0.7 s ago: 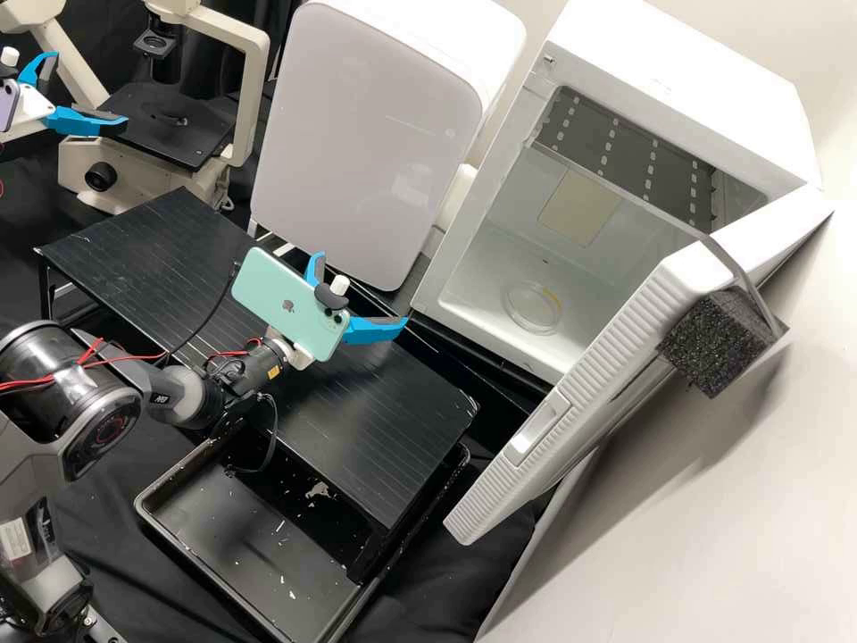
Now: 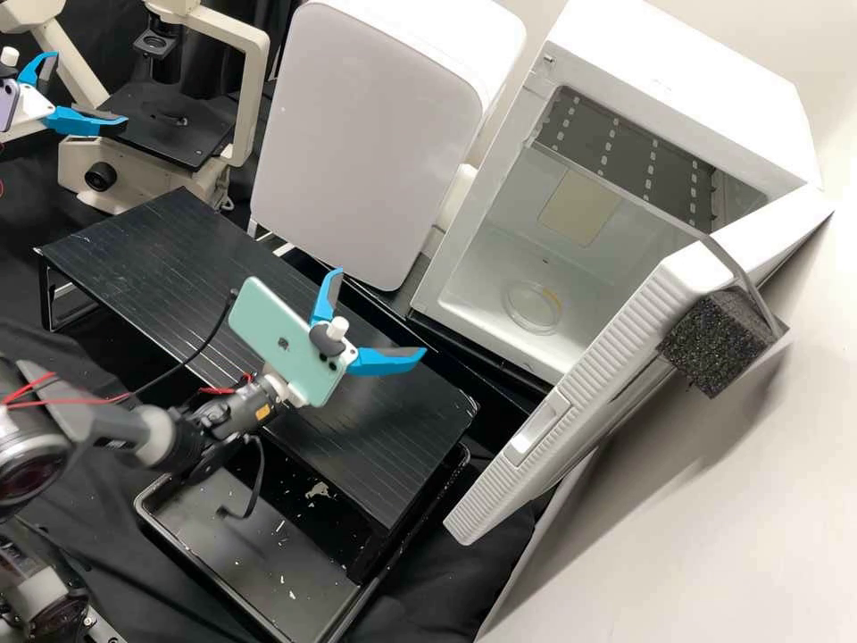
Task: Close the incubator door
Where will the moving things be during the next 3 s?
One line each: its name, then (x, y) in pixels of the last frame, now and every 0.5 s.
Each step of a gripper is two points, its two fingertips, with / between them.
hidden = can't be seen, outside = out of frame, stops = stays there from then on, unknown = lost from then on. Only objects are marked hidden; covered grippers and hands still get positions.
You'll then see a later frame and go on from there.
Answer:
white incubator door: (640, 356) (640, 356) (640, 356) (640, 356) (630, 336) (613, 303) (595, 269)
robot's right gripper: (425, 385)/(349, 292) (426, 447)/(366, 322) (453, 541)/(427, 403) (482, 561)/(460, 428) (480, 551)/(456, 409) (458, 507)/(421, 365) (416, 358)/(323, 243)

